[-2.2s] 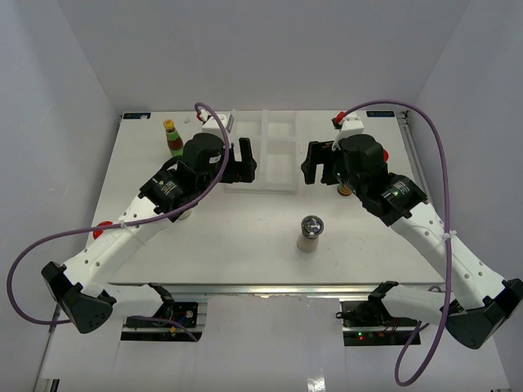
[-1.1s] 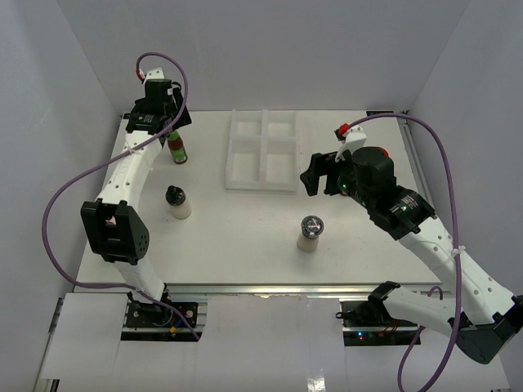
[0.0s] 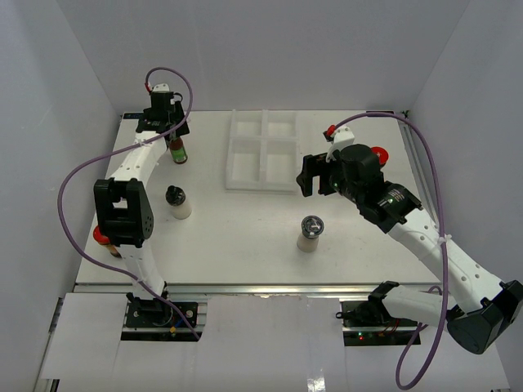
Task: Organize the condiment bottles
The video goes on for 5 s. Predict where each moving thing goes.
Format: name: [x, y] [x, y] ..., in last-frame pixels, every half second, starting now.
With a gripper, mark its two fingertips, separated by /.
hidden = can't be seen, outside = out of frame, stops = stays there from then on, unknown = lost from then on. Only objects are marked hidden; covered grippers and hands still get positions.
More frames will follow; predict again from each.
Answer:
yellow-capped sauce bottle with green label: [175, 143] [175, 143] [178, 144] [184, 145] [198, 133] [214, 120] [227, 107] [235, 100] [243, 100] [248, 101] [250, 100]
robot's left gripper: [163, 133]/[181, 128] [167, 132]/[178, 130] [169, 132]/[180, 130] [176, 134]/[187, 133] [181, 125]/[193, 124] [191, 94]/[202, 94] [223, 94]/[234, 96] [228, 81]/[239, 84] [237, 82]/[248, 84] [243, 85]/[253, 87] [246, 89]/[255, 91]

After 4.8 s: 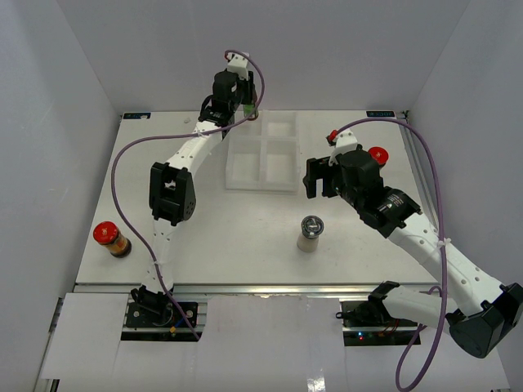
yellow-capped sauce bottle with green label: [250, 99] [251, 104] [250, 106] [249, 109] stops
robot's left gripper: [245, 83]/[255, 85] [246, 89]/[256, 91] [246, 91]/[255, 93] [245, 98]/[254, 101] [240, 100]/[260, 106] [228, 85]/[255, 90] [227, 155]/[251, 157] [233, 164]/[255, 165] [229, 160]/[252, 162] [226, 162]/[249, 164] [223, 162]/[246, 163]
robot's right gripper: [304, 179]/[331, 171] [304, 179]/[332, 171] [305, 180]/[332, 172] [306, 182]/[333, 174] [306, 181]/[334, 174] [317, 168]/[347, 167] [341, 158]/[371, 162] [346, 160]/[375, 163] [347, 158]/[366, 159] [350, 159]/[361, 160] [342, 155]/[353, 154]

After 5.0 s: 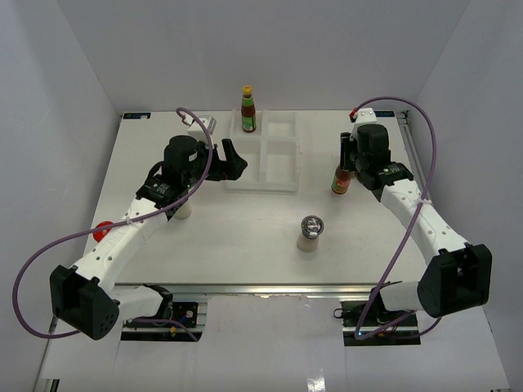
yellow-capped sauce bottle with red and green label: [344, 174] [301, 170] [268, 196] [258, 215] [257, 217] [257, 217] [257, 217] [257, 217] [256, 213] [257, 189] [255, 141]
robot's left gripper: [223, 162]/[246, 163] [218, 153]/[242, 155] [198, 154]/[225, 153] [191, 153]/[219, 151] [200, 152]/[227, 152] [213, 149]/[238, 155] [243, 184]/[266, 193] [249, 201]/[268, 209] [251, 202]/[261, 206] [260, 156]/[272, 159] [243, 118]/[255, 120]
robot's right gripper: [342, 155]/[353, 154] [301, 152]/[312, 148] [260, 181]/[270, 174] [252, 205]/[260, 198] [246, 207]/[261, 194] [253, 181]/[278, 166] [290, 166]/[322, 156] [293, 171]/[325, 161] [296, 172]/[328, 162] [297, 172]/[330, 162] [300, 172]/[333, 163]

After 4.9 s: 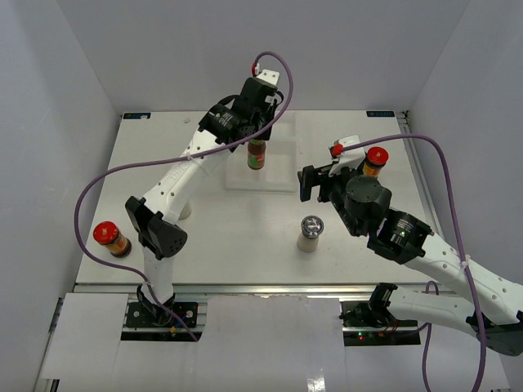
yellow-capped sauce bottle with red and green label: [257, 147] [247, 126] [244, 116] [246, 113] [248, 114] [248, 117] stops
robot's left gripper: [253, 126]/[264, 128] [234, 96]/[246, 98] [241, 91]/[251, 93] [241, 88]/[251, 90] [244, 90]/[253, 92] [244, 96]/[254, 99] [243, 105]/[252, 107] [243, 105]/[253, 107] [240, 102]/[257, 105] [221, 90]/[247, 94] [211, 163]/[236, 165]
robot's right gripper: [299, 172]/[332, 162] [300, 172]/[333, 163] [300, 169]/[334, 160] [305, 167]/[339, 159] [307, 165]/[341, 157] [309, 162]/[343, 155] [309, 165]/[343, 157] [309, 165]/[343, 157] [309, 165]/[343, 157] [302, 173]/[334, 167] [295, 215]/[322, 207]

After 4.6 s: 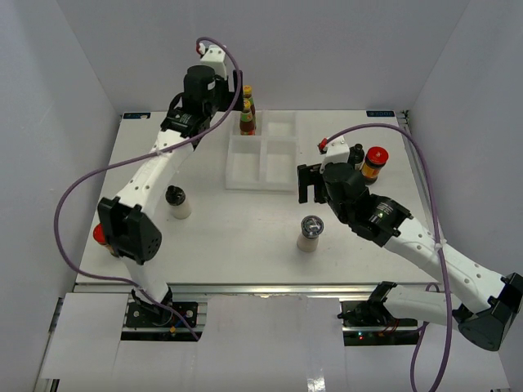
glass grinder with wide shiny lid: [310, 234] [310, 234] [310, 234] [310, 231] [294, 155] [295, 122] [286, 113] [280, 117] stops
robot's left gripper: [214, 92]/[241, 94] [210, 173]/[235, 175] [211, 176]/[235, 177] [211, 176]/[235, 177] [211, 165]/[236, 166] [212, 164]/[237, 165] [213, 165]/[238, 166] [212, 164]/[236, 166] [211, 166]/[236, 168] [209, 166]/[234, 167] [196, 163]/[223, 162]
robot's right gripper: [299, 182]/[330, 175] [295, 220]/[322, 211] [298, 232]/[325, 223] [300, 227]/[320, 220] [284, 142]/[306, 136] [281, 107]/[300, 101] [275, 104]/[293, 97] [270, 116]/[286, 110] [273, 115]/[290, 111] [275, 115]/[292, 110] [276, 100]/[301, 94]

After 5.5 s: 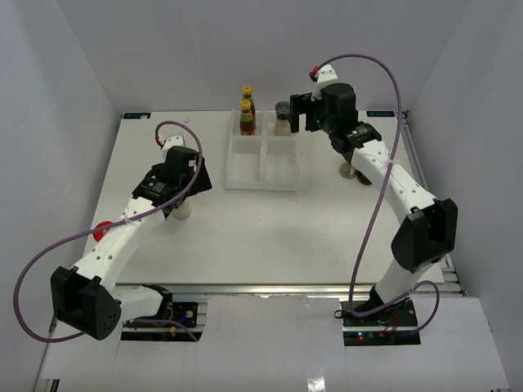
white shaker with black cap: [178, 203] [178, 203] [178, 203] [180, 203] [189, 197] [211, 182] [217, 178] [217, 178] [217, 178] [215, 179] [210, 174]
robot's left gripper: [178, 188]/[203, 180] [159, 197]/[183, 186] [167, 203]/[189, 193] [169, 203]/[187, 195] [172, 192]/[190, 186] [202, 158]/[202, 158] [196, 164]/[220, 163] [207, 176]/[229, 175] [205, 173]/[225, 172] [206, 174]/[224, 173] [200, 173]/[219, 172]
robot's right gripper: [289, 117]/[316, 111] [296, 146]/[323, 138] [299, 148]/[326, 140] [301, 148]/[329, 140] [303, 147]/[331, 138] [305, 146]/[333, 138] [305, 148]/[333, 140] [308, 147]/[337, 138] stops

